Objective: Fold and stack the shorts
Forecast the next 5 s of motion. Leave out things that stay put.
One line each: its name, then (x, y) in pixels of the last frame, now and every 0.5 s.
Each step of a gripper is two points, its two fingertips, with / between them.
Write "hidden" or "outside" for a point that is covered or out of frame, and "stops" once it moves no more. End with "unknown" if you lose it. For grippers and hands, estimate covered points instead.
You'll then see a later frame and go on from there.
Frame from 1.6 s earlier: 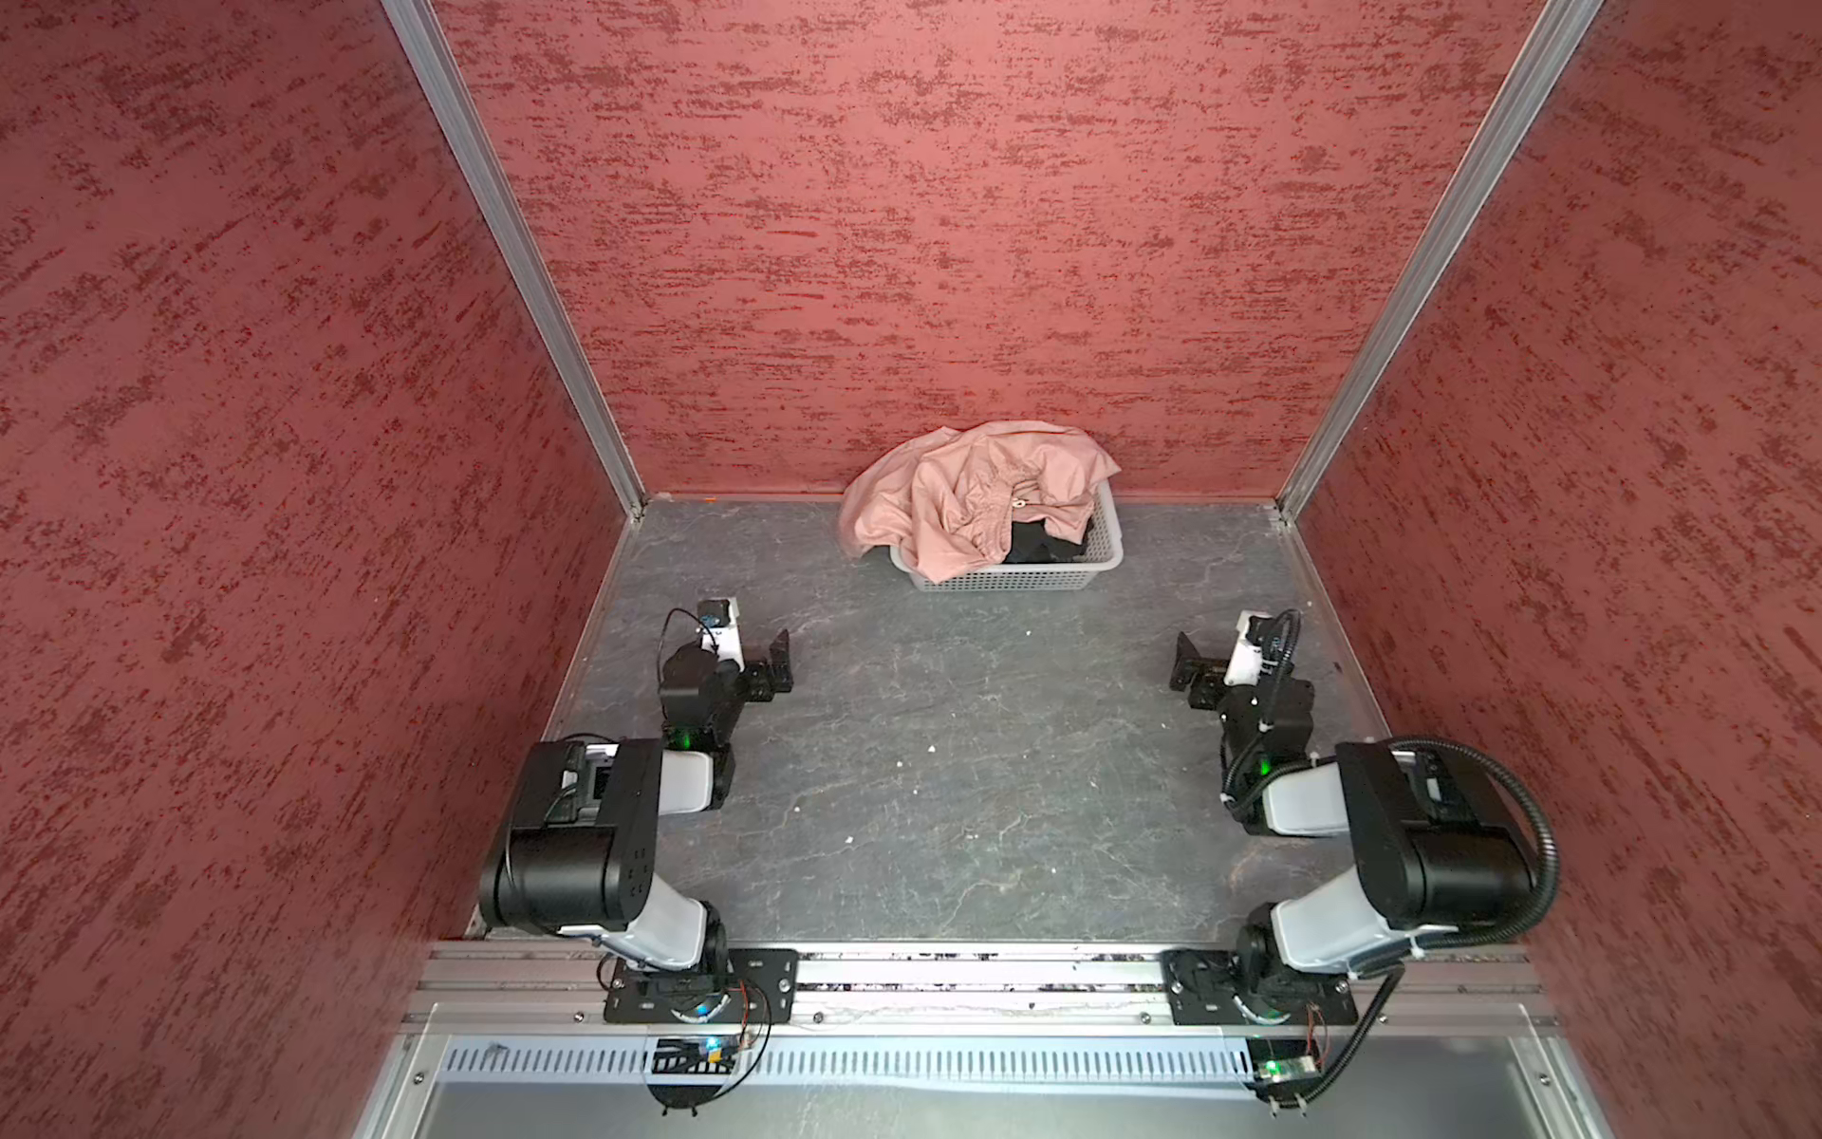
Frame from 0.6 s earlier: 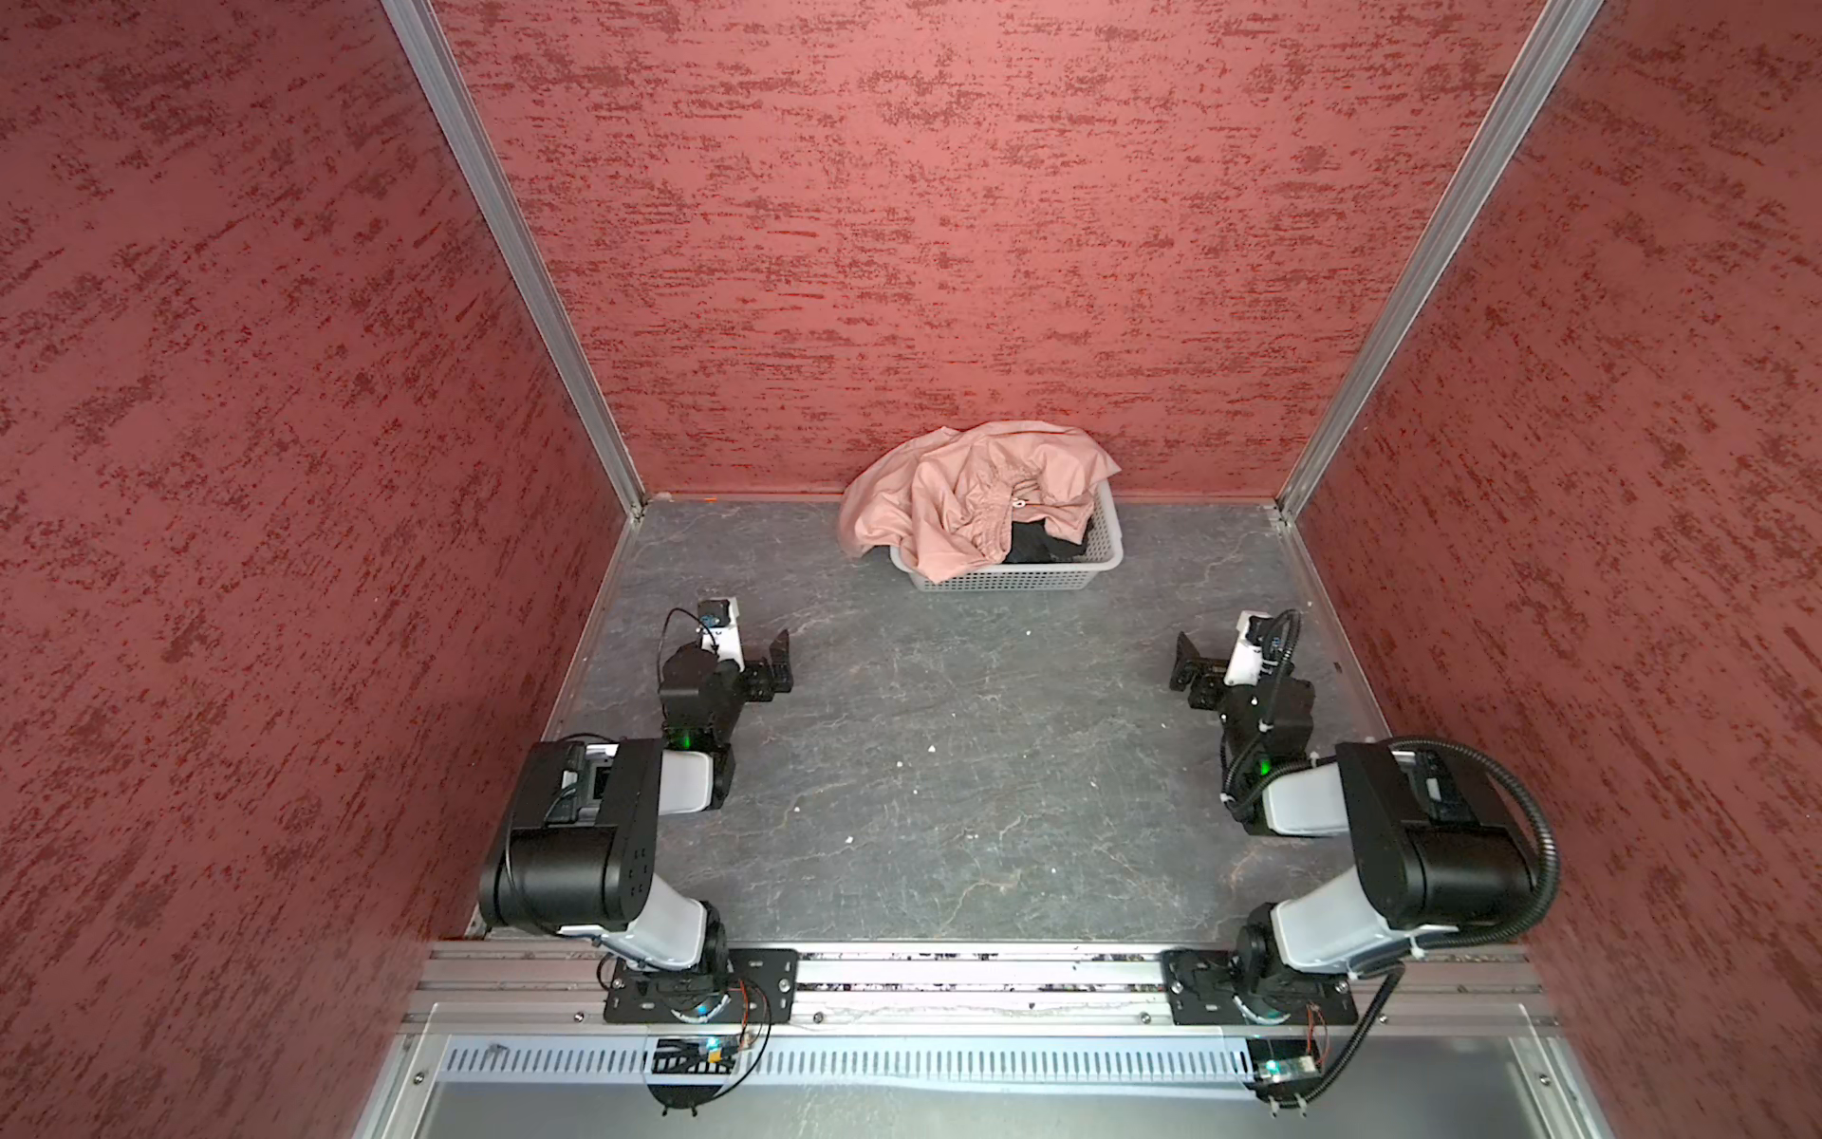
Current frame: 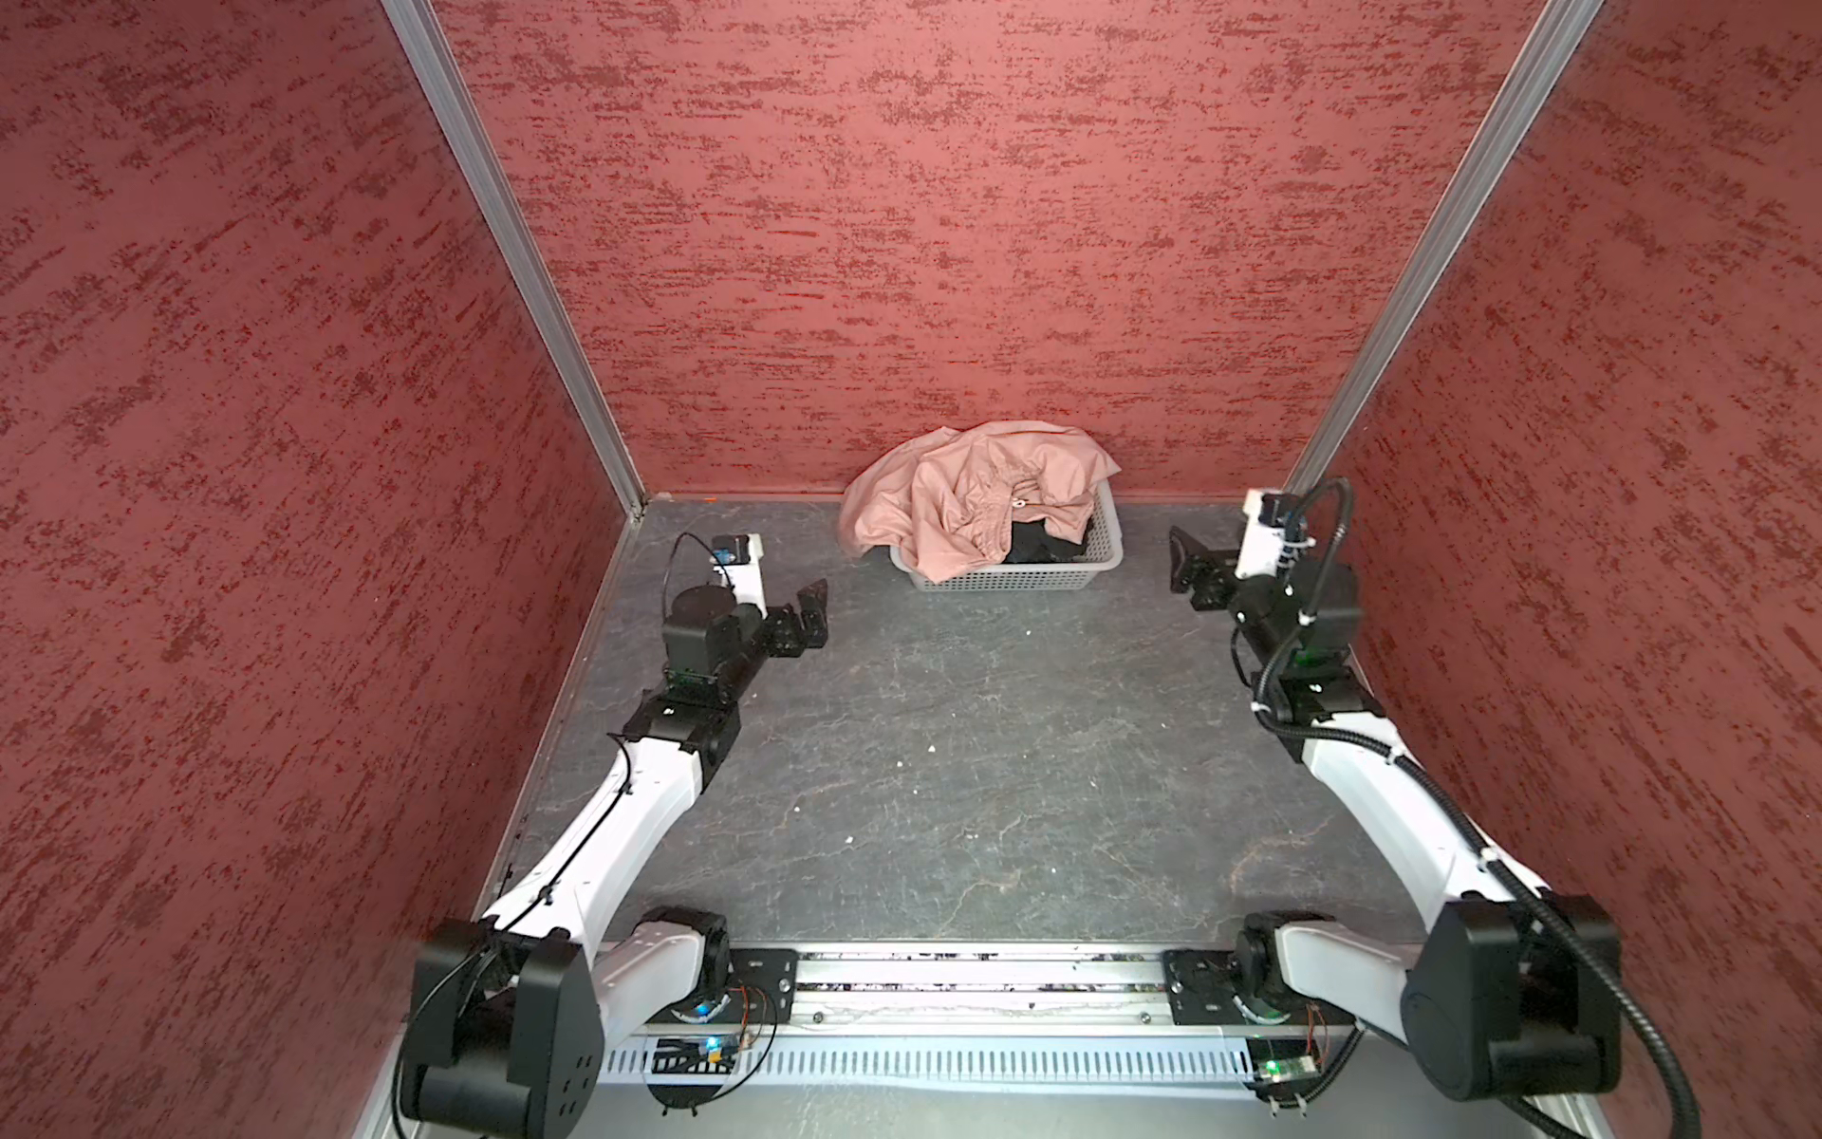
pink drawstring shorts: (971, 493) (971, 493) (971, 493) (976, 493) (1003, 497) (1031, 501) (1134, 589) (1138, 657) stops
white plastic basket: (1005, 524) (1005, 524) (1005, 524) (1005, 524) (1005, 524) (1005, 524) (1006, 523) (1008, 518) (994, 520) (915, 531) (826, 550)
black shorts: (1011, 515) (1011, 515) (1011, 515) (1011, 515) hidden hidden (1011, 515) (1011, 515) (998, 517) (925, 529) (842, 548)
robot's left gripper: (752, 584)/(820, 583) (762, 624)/(829, 613) (763, 651)/(829, 638) (770, 655)/(835, 642) (782, 633)/(846, 621) (799, 558)/(866, 550) (859, 529)/(923, 533) (914, 511)/(970, 523) (913, 520)/(967, 530) (808, 536)/(865, 540) (713, 555)/(778, 551)
robot's right gripper: (1173, 532)/(1236, 529) (948, 534)/(996, 507) (905, 514)/(951, 491) (936, 518)/(938, 517) (964, 428)/(965, 427) (1105, 402)/(1106, 401) (1224, 496)/(1225, 495) (1160, 600)/(1161, 600) (1135, 613)/(1136, 613) (1130, 612)/(1131, 612) (1087, 622)/(1087, 622)

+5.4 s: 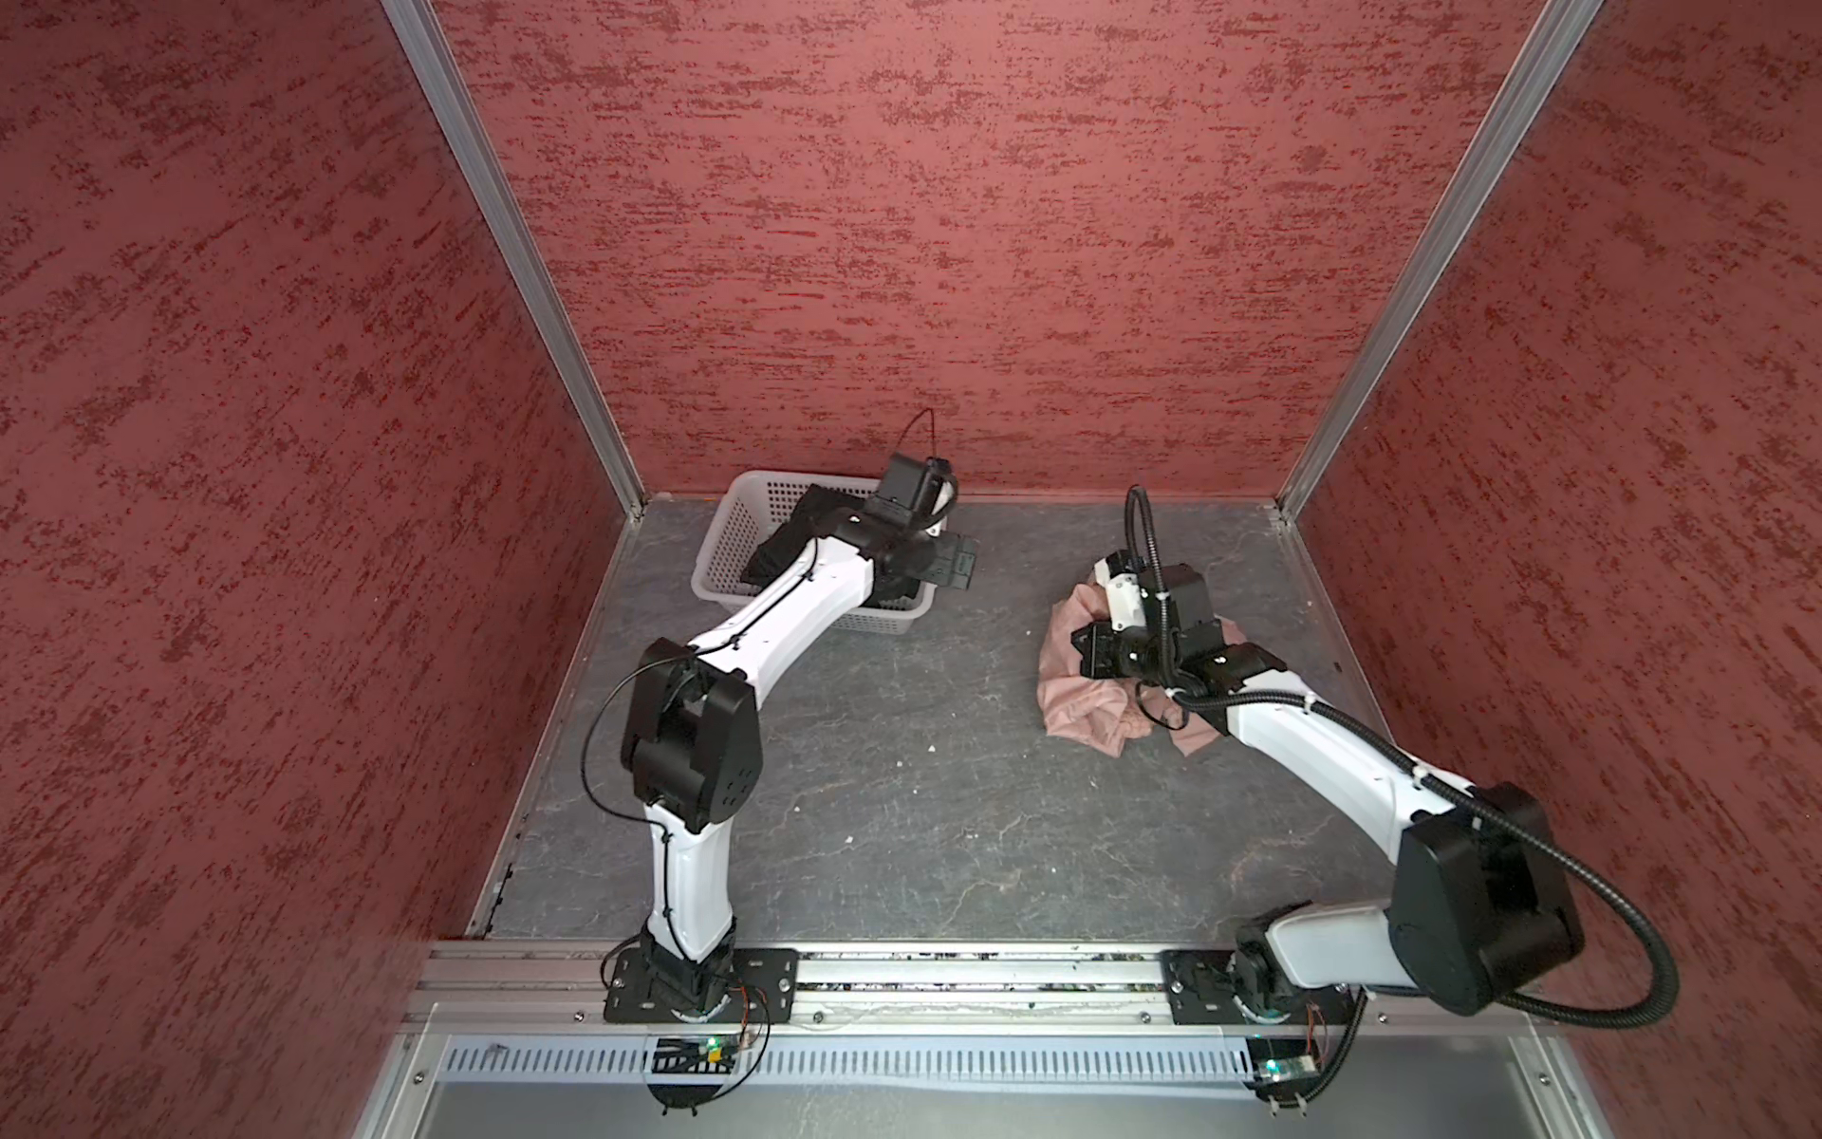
pink drawstring shorts: (1130, 669) (1127, 669) (1127, 669) (1127, 669) (1068, 670) (996, 676) (985, 672) (990, 665) (994, 658) (994, 660) (978, 662)
white plastic basket: (817, 550) (814, 550) (780, 538) (717, 527) stops
black shorts: (826, 544) (823, 544) (789, 535) (732, 524) stops
robot's left gripper: (900, 542)/(963, 558) (898, 557)/(957, 576) (840, 553)/(899, 566) (772, 540)/(832, 550) (742, 477)/(813, 483) (855, 602)/(927, 619) (932, 702)/(986, 747) (946, 705)/(983, 748) (940, 692)/(973, 728) (957, 693)/(958, 695) (951, 626)/(953, 627)
robot's right gripper: (1073, 637)/(1074, 637) (1086, 643)/(1087, 643) (1083, 648)/(1084, 648) (1069, 642)/(1070, 642) (942, 617)/(958, 609) (1016, 604)/(1044, 597) (1044, 720)/(1070, 720) (1059, 714)/(1083, 715) (1054, 722)/(1072, 723) (1048, 705)/(1067, 705) (1041, 692)/(1068, 689)

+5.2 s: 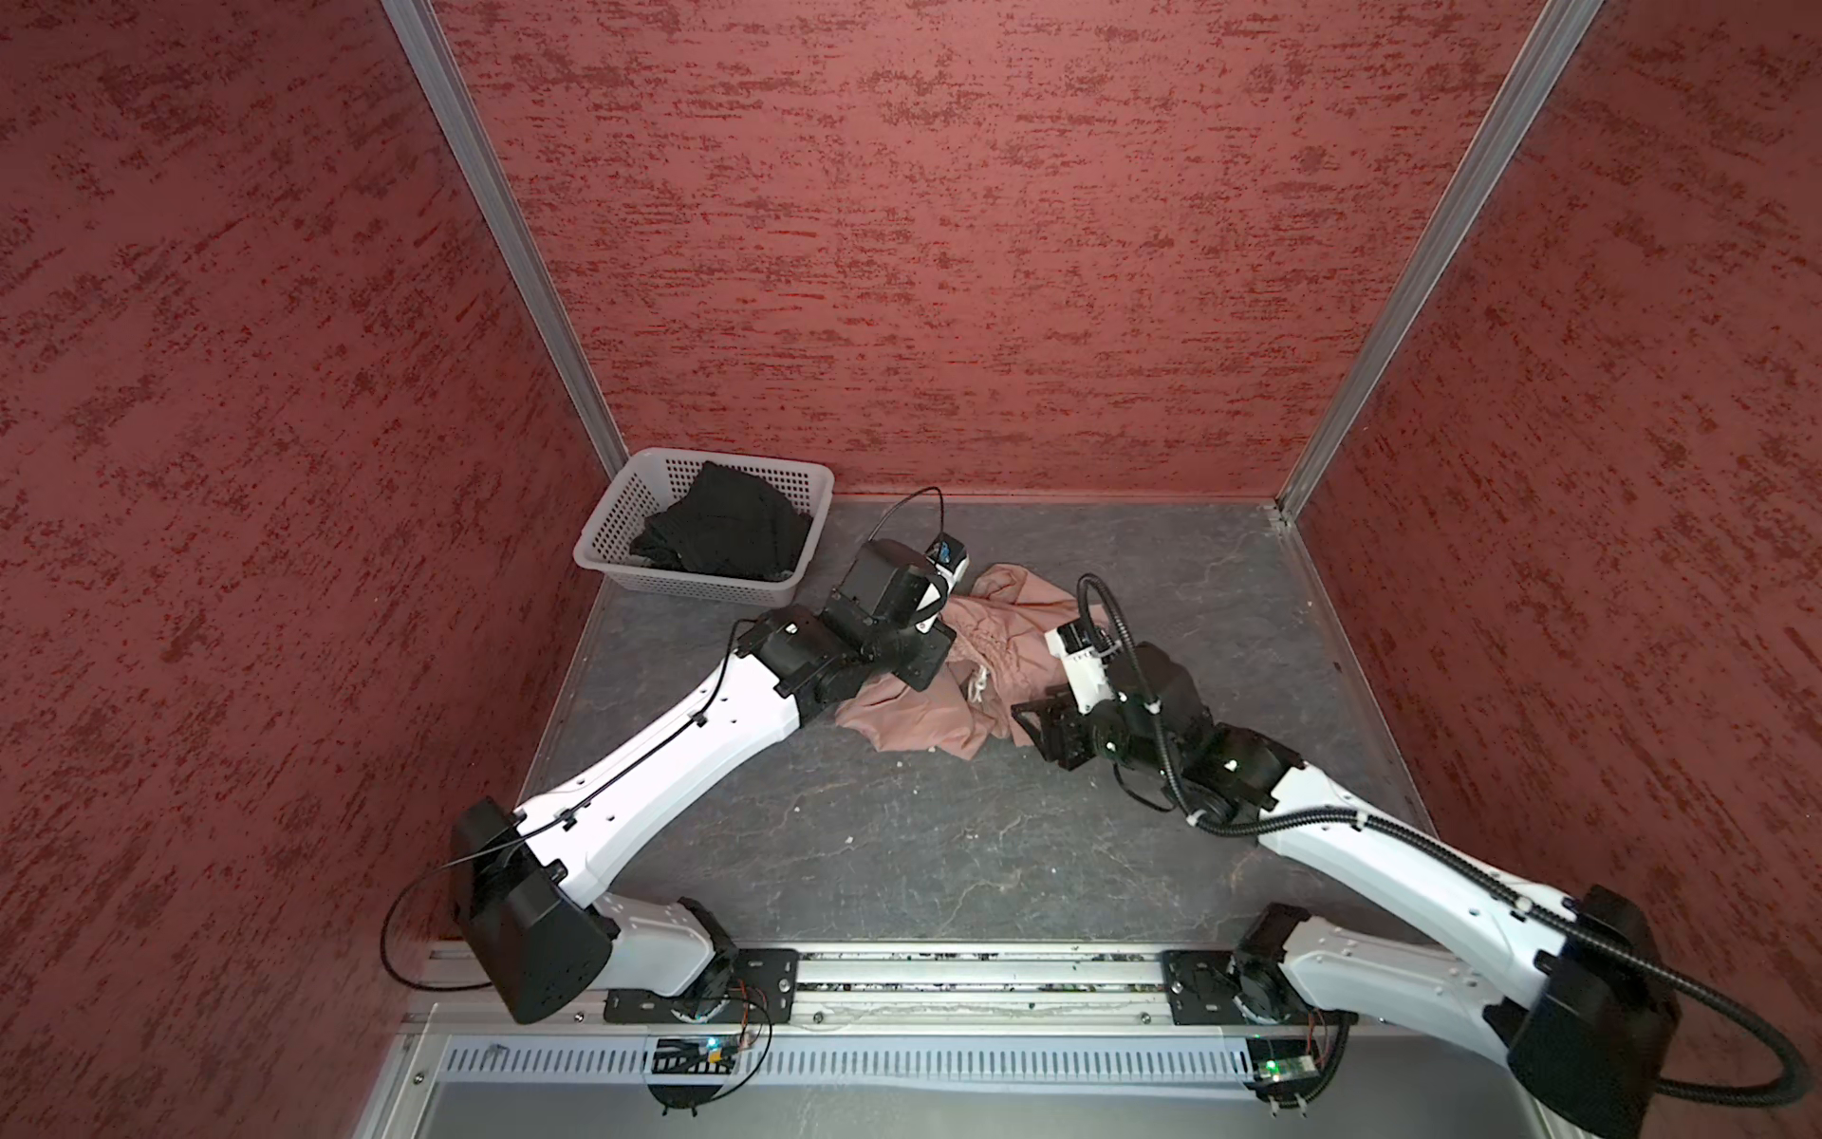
pink drawstring shorts: (968, 663) (957, 663) (937, 661) (936, 659) (962, 653) (1033, 658) (1095, 685) (1109, 697) (1085, 692) stops
robot's left gripper: (932, 626)/(934, 627) (911, 601)/(913, 603) (894, 598)/(896, 599) (879, 596)/(881, 597) (862, 547)/(865, 549) (828, 512)/(831, 513) (841, 545)/(852, 553) (924, 611)/(967, 653) (930, 652)/(963, 691) (950, 663)/(978, 705) (975, 679)/(998, 719)
robot's right gripper: (1013, 711)/(1045, 695) (1006, 756)/(1053, 726) (993, 731)/(1038, 704) (1024, 656)/(1026, 655) (1110, 554)/(1111, 553) (1153, 557)/(1155, 556) (1187, 530)/(1189, 529) (1124, 526)/(1126, 525) (1114, 544)/(1116, 543) (1099, 543)/(1100, 542) (1092, 548)/(1094, 548)

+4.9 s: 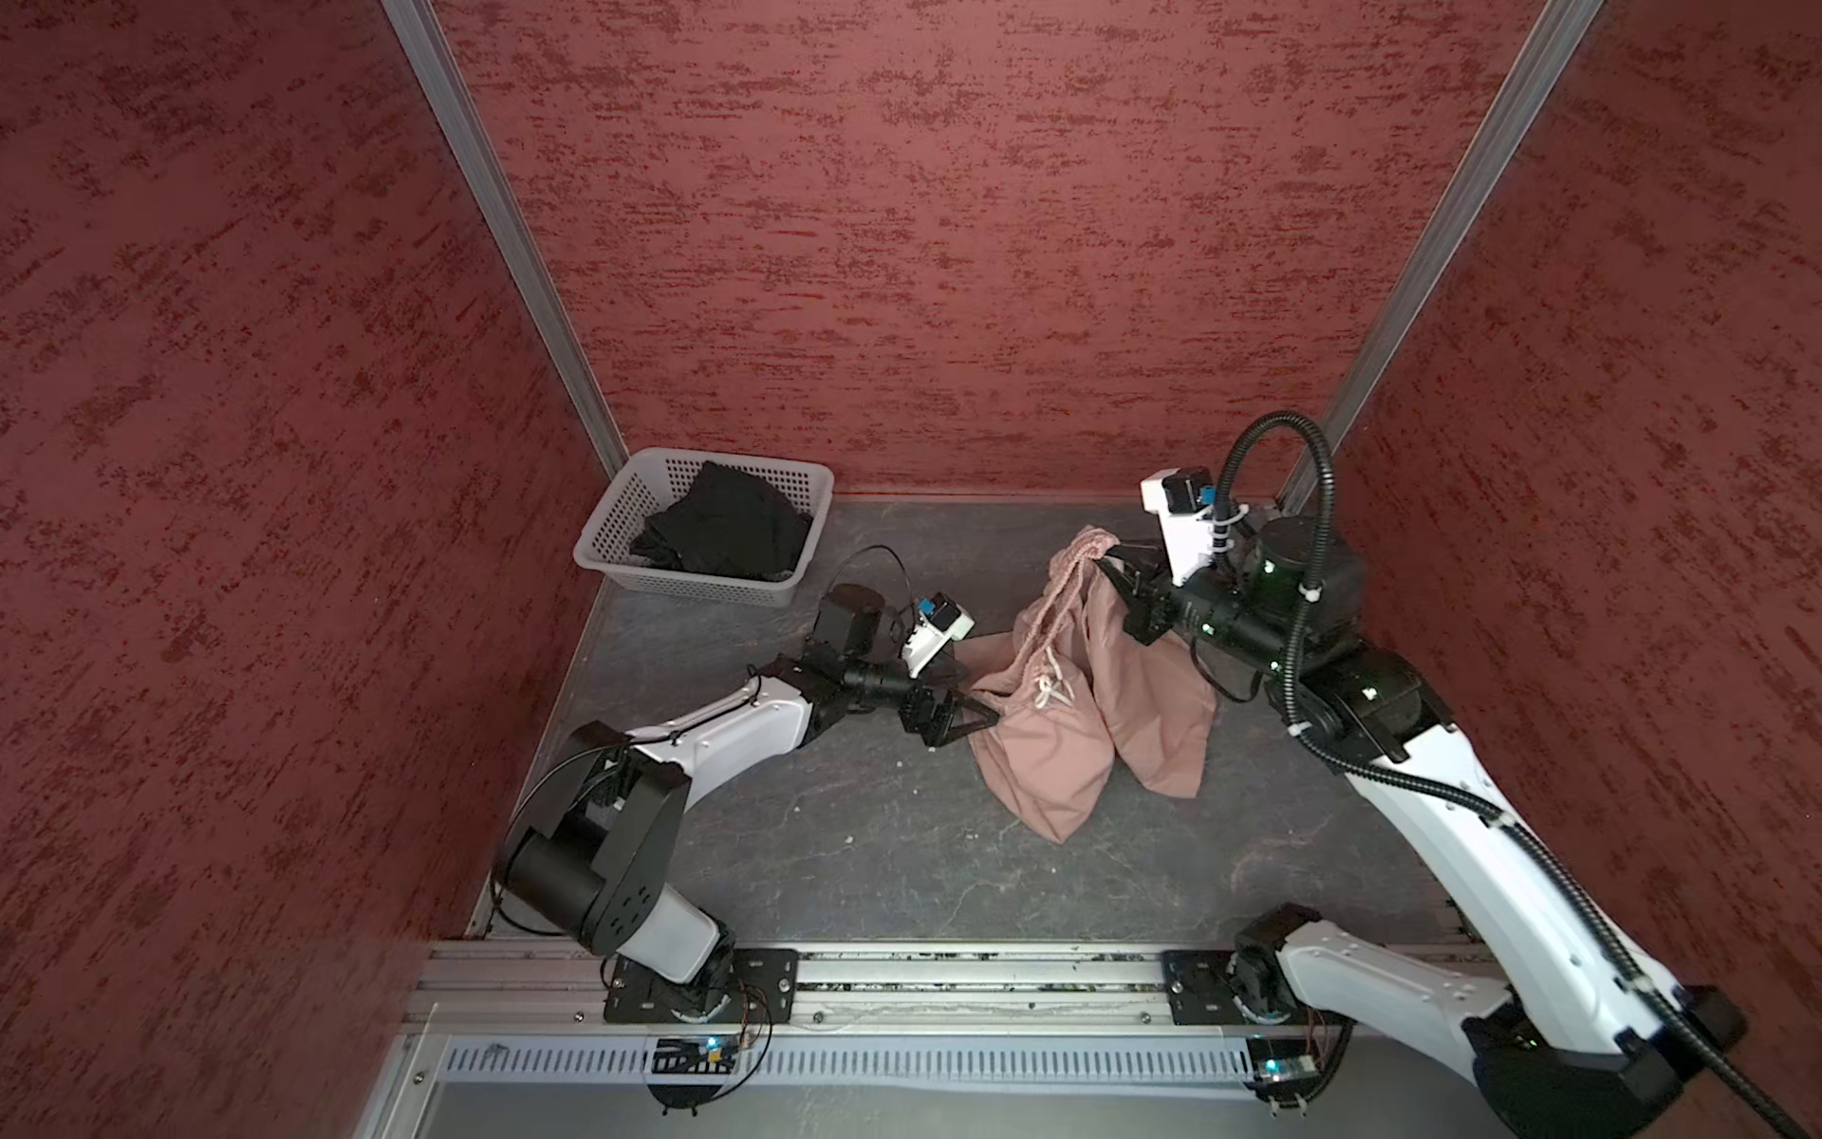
pink drawstring shorts: (1085, 692) (1085, 692) (1063, 666) (1042, 639) (1023, 687) (1014, 700) (1004, 689) (1019, 686) (1020, 685) (1022, 675) (1003, 637)
robot's left gripper: (972, 676)/(996, 718) (991, 675)/(1002, 692) (971, 620)/(972, 621) (854, 505)/(857, 506) (840, 543)/(843, 544) (880, 535)/(882, 537) (881, 530)/(886, 533) (827, 492)/(887, 515) (860, 672)/(920, 685) (895, 753)/(956, 766) (1014, 706)/(1075, 730)
robot's right gripper: (1092, 548)/(1094, 547) (1093, 546)/(1094, 545) (1131, 535)/(1132, 534) (1263, 491)/(1265, 491) (1215, 547)/(1217, 546) (1162, 540)/(1164, 540) (1103, 527)/(1104, 527) (1117, 493)/(1156, 496) (1096, 636)/(1133, 648) (1073, 581)/(1107, 592) (997, 544)/(1028, 550)

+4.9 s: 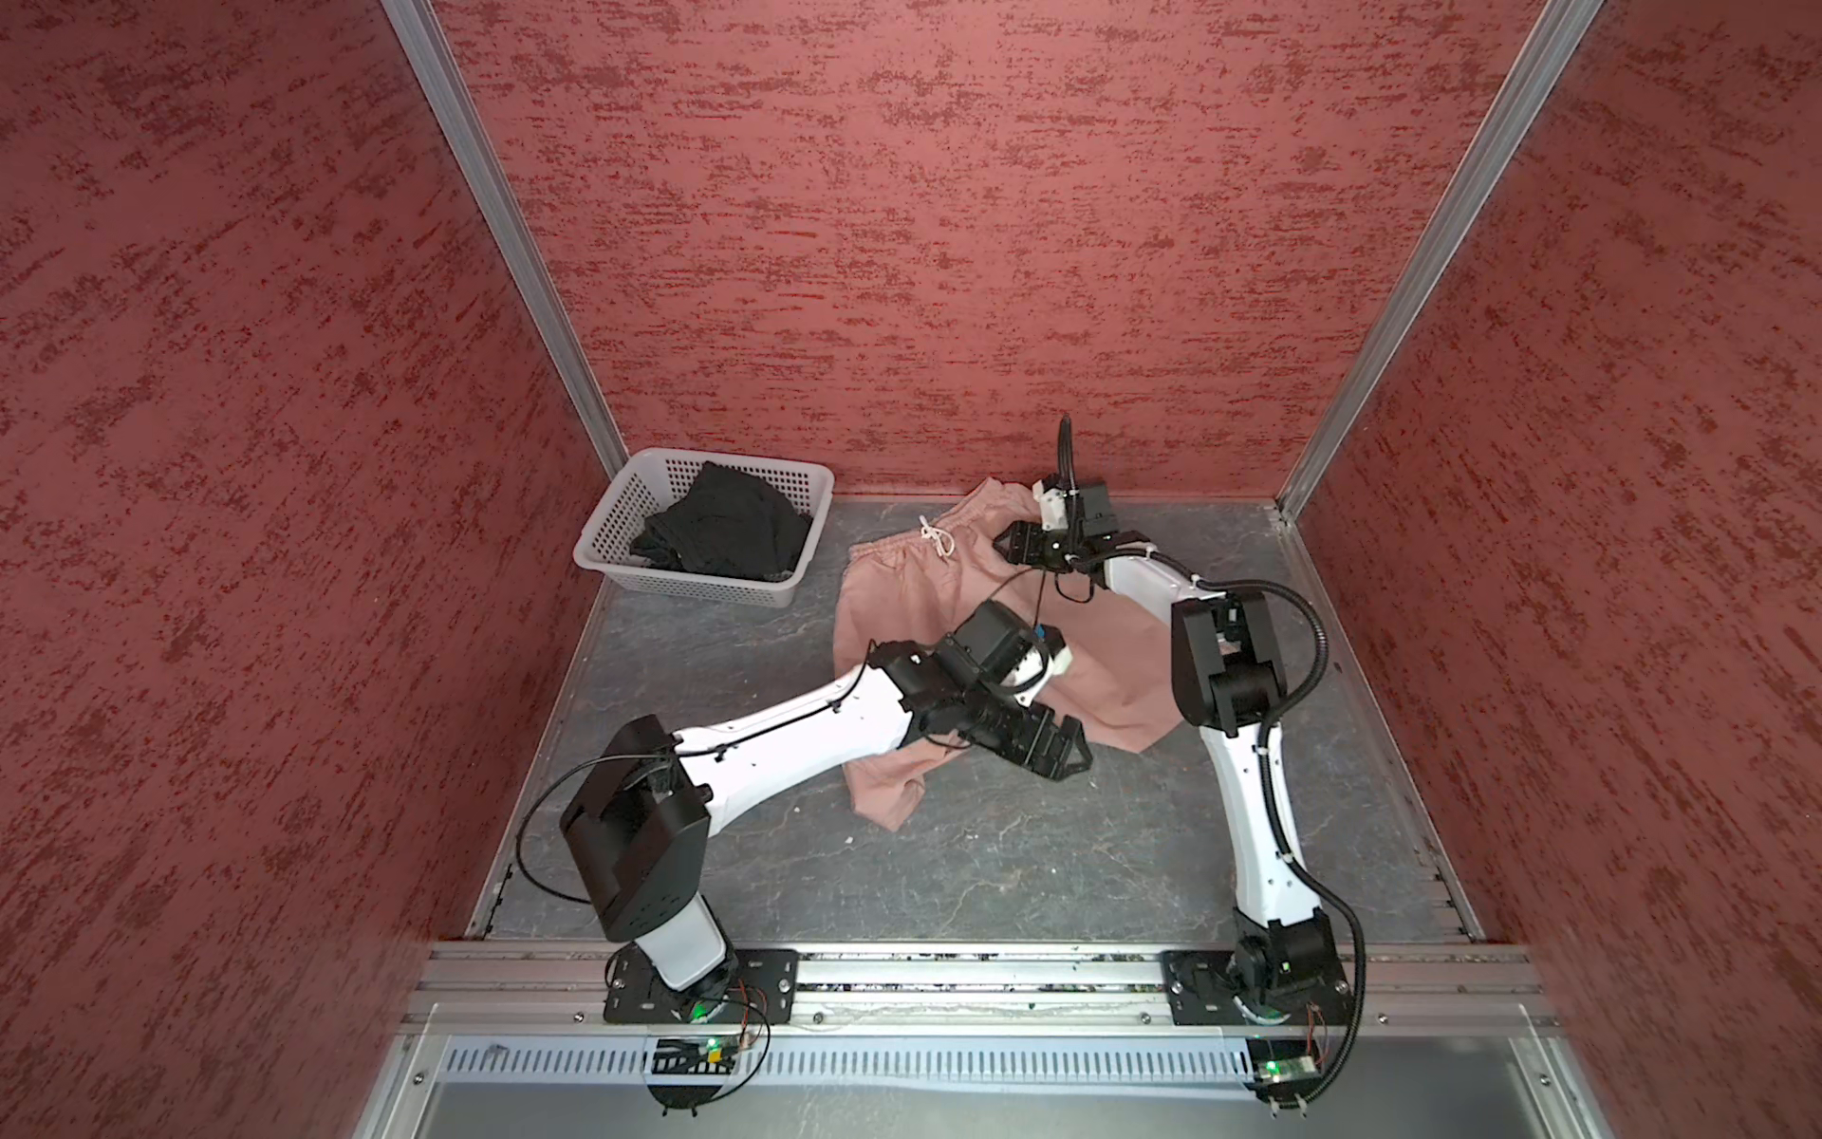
robot's left gripper: (1025, 738)/(1085, 763) (856, 628)/(919, 633) (829, 743)/(898, 742) (849, 826)/(910, 824) (873, 820)/(901, 820) (870, 761)/(871, 761) (831, 797)/(860, 793) (861, 757)/(893, 755) (872, 752)/(905, 752) (865, 780)/(896, 780) (865, 779)/(896, 778)
robot's right gripper: (1002, 538)/(1032, 545) (1038, 634)/(1070, 637) (1007, 754)/(1042, 756) (992, 721)/(1026, 725) (1008, 703)/(1009, 703) (1015, 680)/(1015, 680) (982, 717)/(1014, 714) (1033, 726)/(1060, 725) (1030, 751)/(1059, 750) (1010, 735)/(1023, 733) (1021, 719)/(1022, 719)

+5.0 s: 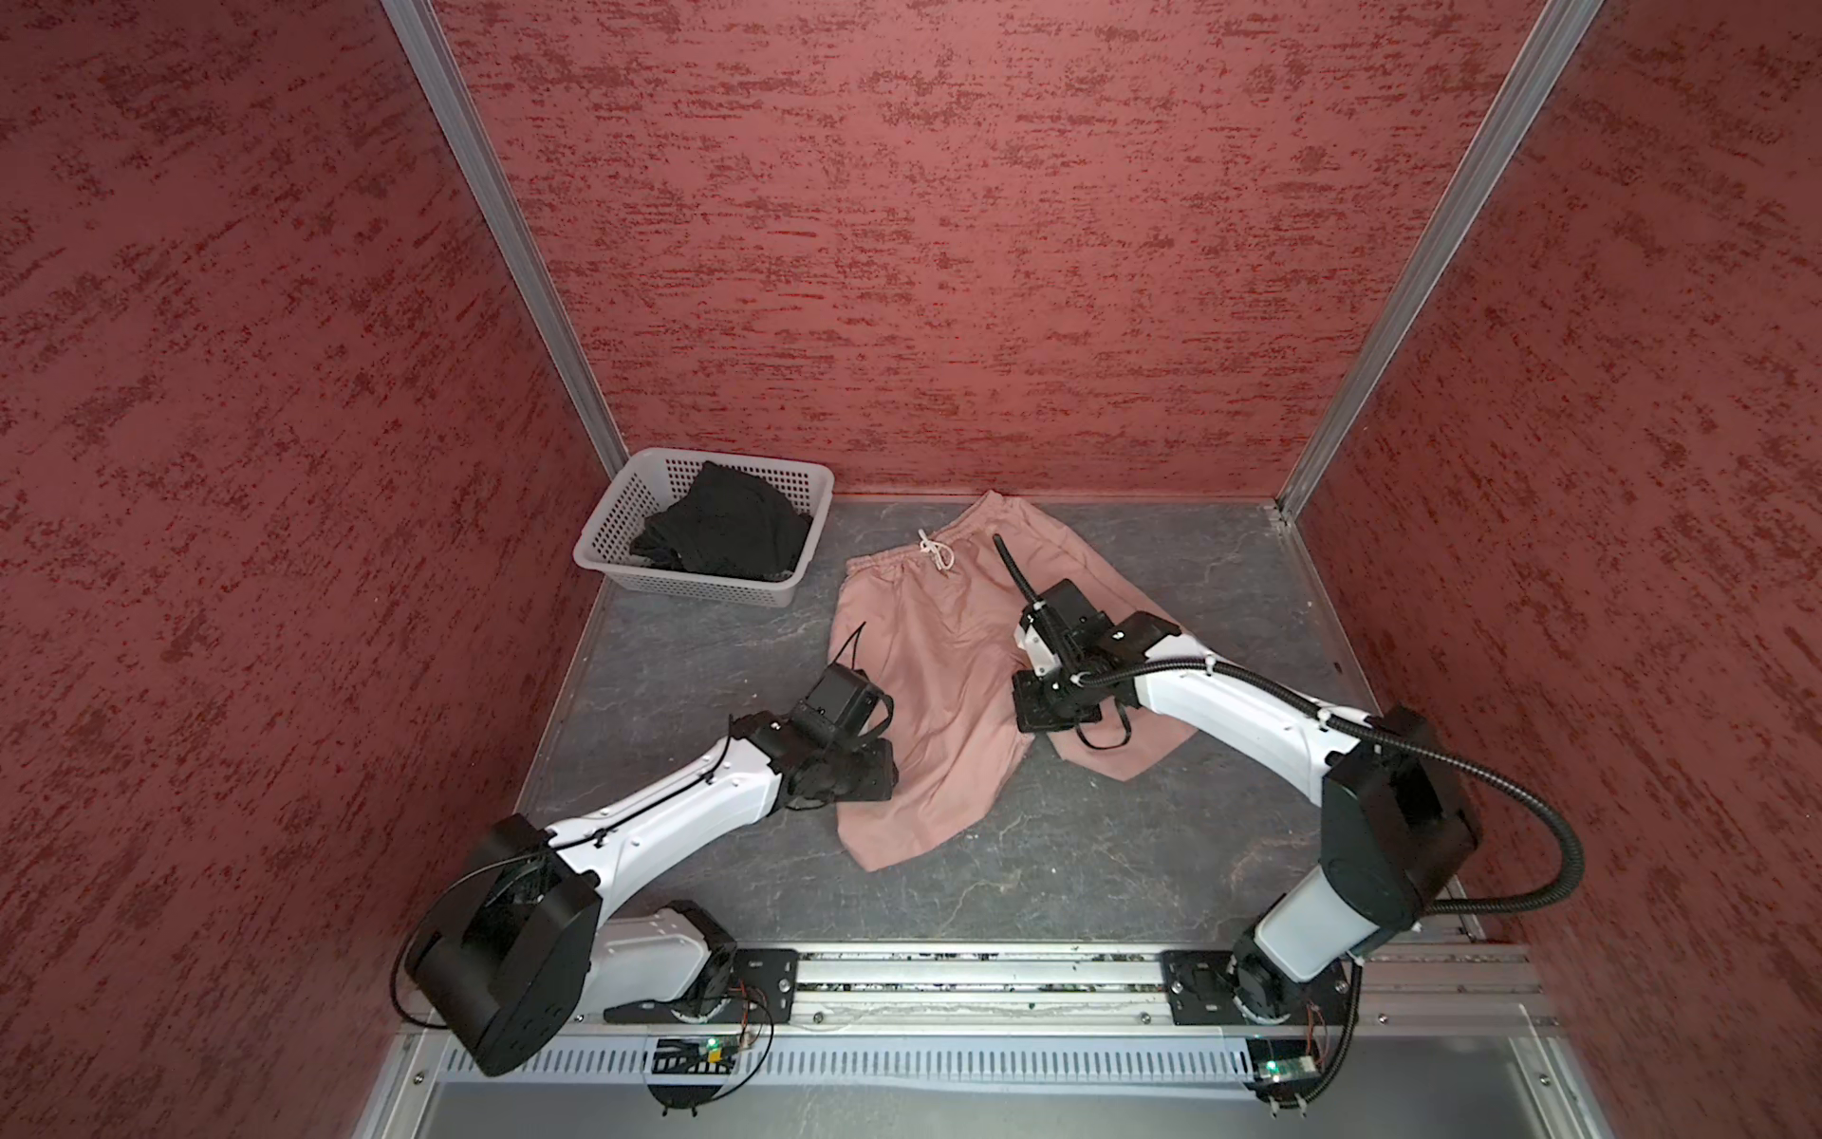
pink drawstring shorts: (1002, 666) (1016, 693) (1022, 703) (1022, 703) (1022, 703) (1022, 703) (1022, 703) (1022, 703) (1009, 666) stops
robot's left gripper: (865, 779)/(896, 778) (867, 782)/(901, 781) (866, 702)/(904, 700) (888, 655)/(917, 656) (873, 669)/(900, 668) (861, 655)/(889, 655) (872, 619)/(902, 621) (868, 633)/(892, 634) (874, 714)/(897, 713) (851, 653)/(893, 649) (803, 645)/(854, 638)
robot's right gripper: (1021, 719)/(1021, 719) (990, 755)/(1027, 756) (1062, 734)/(1101, 741) (1047, 800)/(1080, 803) (1014, 774)/(1029, 774) (1065, 806)/(1076, 807) (1078, 713)/(1110, 723) (1115, 650)/(1143, 661) (1065, 553)/(1088, 564) (1106, 590)/(1139, 602) (1090, 724)/(1125, 740)

